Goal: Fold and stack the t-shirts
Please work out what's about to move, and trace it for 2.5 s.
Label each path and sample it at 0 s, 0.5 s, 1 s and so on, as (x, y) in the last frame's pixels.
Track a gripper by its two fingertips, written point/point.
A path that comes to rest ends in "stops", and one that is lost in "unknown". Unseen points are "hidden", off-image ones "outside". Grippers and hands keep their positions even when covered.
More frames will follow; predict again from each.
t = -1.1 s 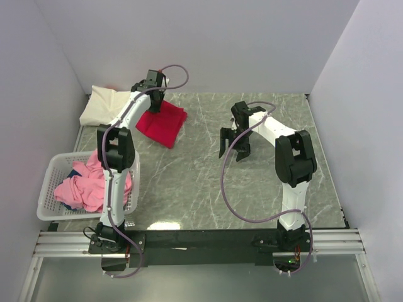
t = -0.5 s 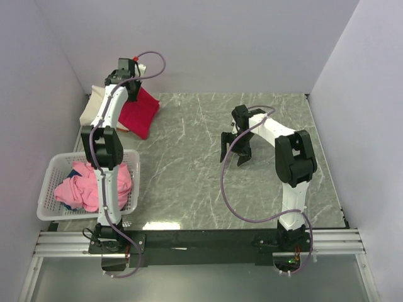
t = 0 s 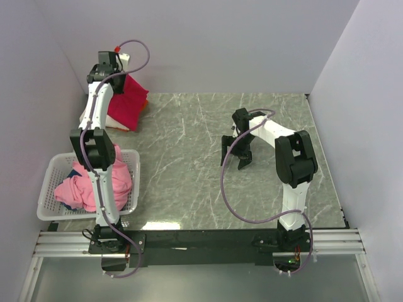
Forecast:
folded red t-shirt: (125, 103) (119, 100) (114, 102) (110, 105) stops
robot's left gripper: (118, 90)/(119, 91) (111, 87)/(113, 87) (105, 91)/(110, 92) (88, 92)/(109, 92) (111, 116)/(132, 111) (142, 143)/(163, 137)
robot's right gripper: (222, 165)/(238, 169) (222, 166)/(238, 170) (223, 167)/(238, 170) (223, 166)/(239, 169) (226, 156)/(242, 160) (231, 151)/(247, 155)

